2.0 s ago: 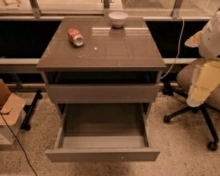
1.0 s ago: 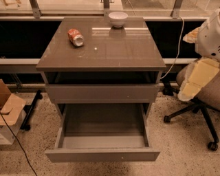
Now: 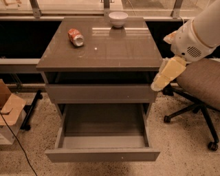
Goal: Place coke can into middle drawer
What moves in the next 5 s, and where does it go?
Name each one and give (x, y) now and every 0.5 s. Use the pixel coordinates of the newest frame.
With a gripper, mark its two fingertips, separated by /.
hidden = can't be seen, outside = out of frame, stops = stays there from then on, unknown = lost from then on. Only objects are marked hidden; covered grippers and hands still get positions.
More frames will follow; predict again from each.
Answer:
robot gripper: (155, 88)/(165, 39) (147, 85)/(157, 41) (136, 74)/(145, 40) (129, 73)/(139, 40) (118, 70)/(131, 40) (103, 65)/(118, 38) (97, 62)/(113, 37) (91, 59)/(106, 35) (82, 55)/(97, 33) (76, 51)/(91, 32) (69, 48)/(86, 30)

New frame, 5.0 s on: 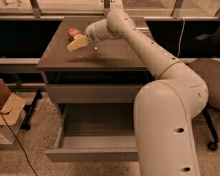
red coke can: (76, 37) (76, 37) (76, 37) (76, 37) (76, 36) (76, 36) (77, 34) (81, 37) (88, 50) (99, 62) (120, 73)
robot gripper: (69, 48)/(86, 30) (66, 46)/(82, 29) (64, 44)/(80, 28) (65, 43)/(80, 29) (66, 42)/(80, 30) (68, 41)/(80, 31) (71, 40)/(80, 31) (78, 44)/(85, 34) (87, 58)/(95, 46) (99, 71)/(108, 58) (119, 83)/(131, 69)

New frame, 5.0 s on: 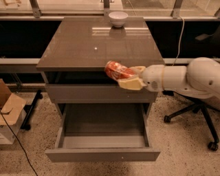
red coke can: (120, 73) (129, 78) (127, 84) (124, 95) (123, 107) (121, 117) (121, 121) (117, 124) (113, 127) (109, 131) (104, 133)
robot gripper: (119, 83)/(131, 69) (128, 87)/(139, 74) (126, 93)/(136, 81) (124, 103)/(133, 92) (122, 116)/(131, 105) (120, 125)/(129, 115) (120, 129)/(128, 120) (116, 131)/(123, 121) (113, 134)/(120, 124) (109, 137)/(116, 128) (104, 140)/(111, 131)

